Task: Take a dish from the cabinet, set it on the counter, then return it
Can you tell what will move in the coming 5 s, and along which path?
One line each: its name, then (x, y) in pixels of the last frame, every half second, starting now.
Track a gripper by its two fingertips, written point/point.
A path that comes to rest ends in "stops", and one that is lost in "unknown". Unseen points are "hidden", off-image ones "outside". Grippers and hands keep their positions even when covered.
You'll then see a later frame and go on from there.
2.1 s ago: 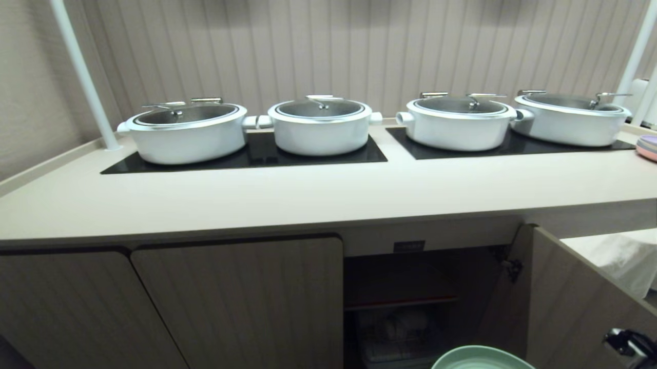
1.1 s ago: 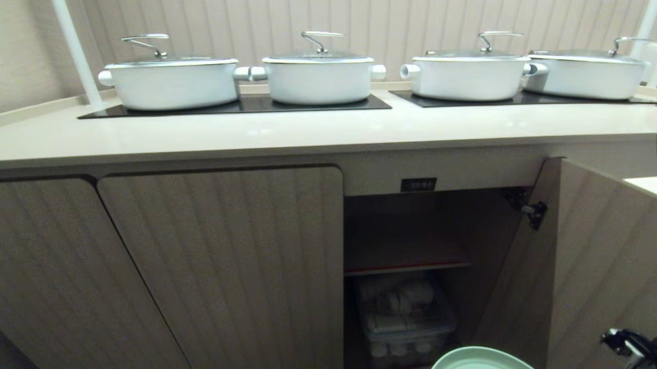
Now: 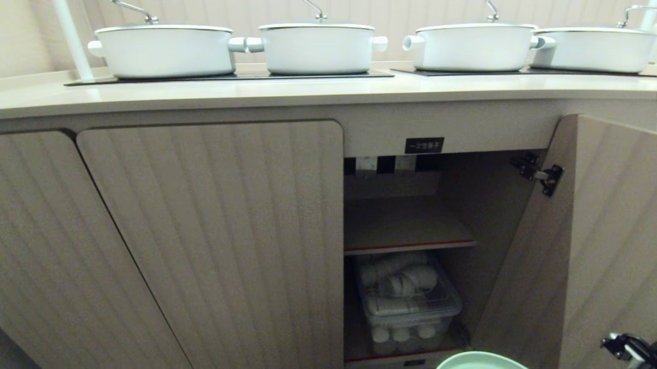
green plate: (497, 368) (496, 368) (494, 368) (493, 368) (488, 368) (482, 359) (478, 337) (473, 312) (462, 299) (449, 282) (438, 267)
robot's right gripper: outside outside outside outside outside outside (537, 342)/(540, 344) (526, 313)/(529, 314) (513, 305)/(516, 306) (495, 285)/(497, 287) (482, 273)/(484, 274)

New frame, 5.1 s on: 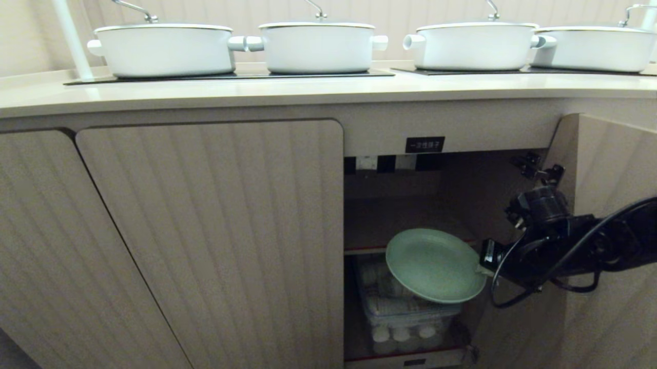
green plate: (436, 265) (430, 257) (424, 248) (419, 239) (415, 232) (414, 227) (410, 225) (407, 223) (404, 218) stops
robot's right gripper: (480, 271)/(483, 272) (471, 262)/(473, 264) (463, 252)/(465, 253) (457, 245)/(459, 246) (452, 237)/(454, 238) (450, 232)/(451, 233) (445, 230)/(447, 231) (442, 227)/(444, 228) (438, 222)/(440, 223) (436, 222)/(438, 223) (434, 225)/(436, 226)

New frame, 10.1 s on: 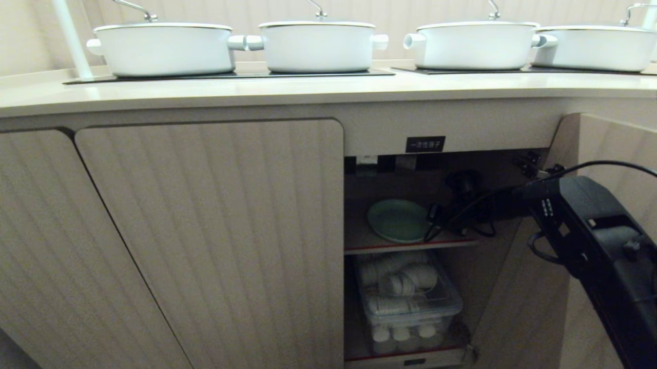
robot's right gripper: (431, 223)/(435, 225) (423, 219)/(443, 228) (422, 213)/(448, 224) (424, 212)/(455, 219) (422, 211)/(454, 213) (428, 214)/(457, 214) (443, 226)/(445, 226) (461, 248)/(462, 248) (491, 293)/(492, 292) (525, 318)/(527, 317) (540, 320)/(542, 319)

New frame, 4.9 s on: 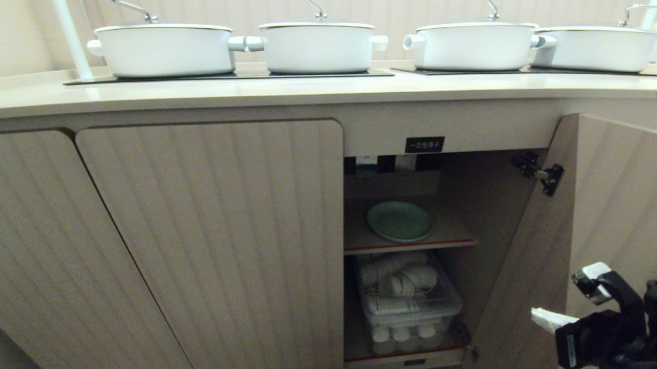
robot's right gripper: (537, 319)/(539, 319) (564, 347)/(566, 347) outside outside outside outside outside stops

